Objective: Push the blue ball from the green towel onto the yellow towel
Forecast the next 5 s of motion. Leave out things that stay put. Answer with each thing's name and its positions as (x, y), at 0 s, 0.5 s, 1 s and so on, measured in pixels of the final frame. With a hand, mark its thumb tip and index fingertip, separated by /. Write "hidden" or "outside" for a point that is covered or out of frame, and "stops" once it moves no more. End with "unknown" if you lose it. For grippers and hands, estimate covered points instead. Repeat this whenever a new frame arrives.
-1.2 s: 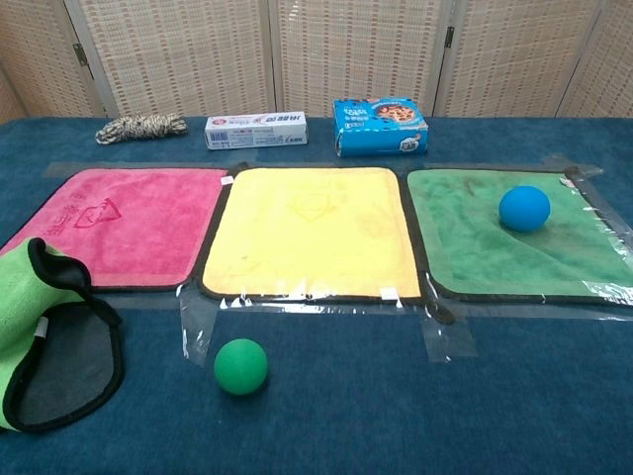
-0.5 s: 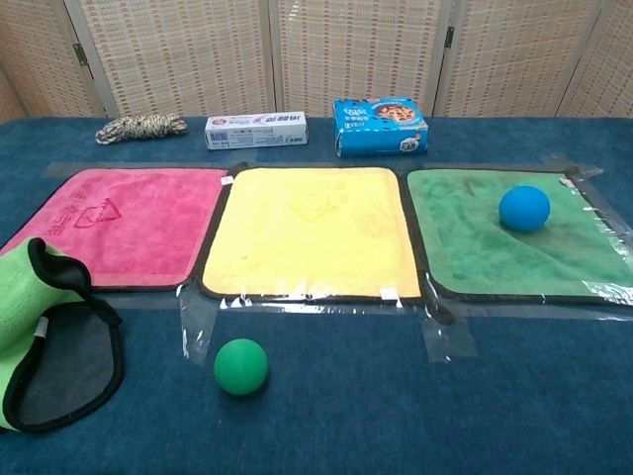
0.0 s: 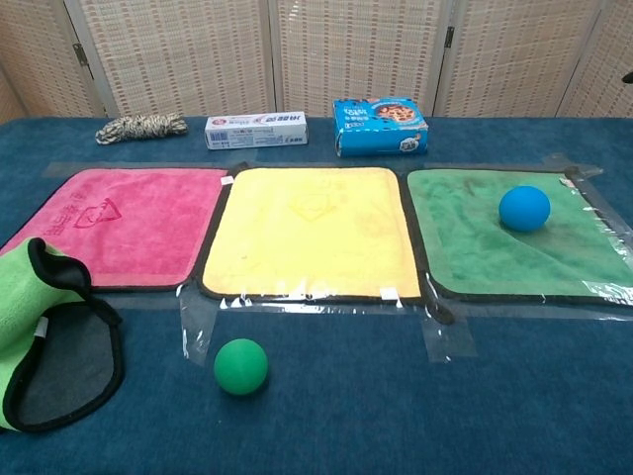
blue ball: (524, 209) (524, 209) (524, 209) (505, 209) (473, 212) (467, 216) (467, 219) (445, 218) (404, 220) (393, 226) (393, 226)
robot hand: (631, 170)/(623, 80) (597, 184)/(553, 100) (561, 196)/(517, 120) (529, 201)/(487, 126) (492, 195)/(452, 117) (504, 196)/(458, 114) (511, 208)/(462, 127) (475, 220)/(429, 141) (424, 209)/(380, 127) (422, 210)/(374, 126) (427, 227)/(375, 145)

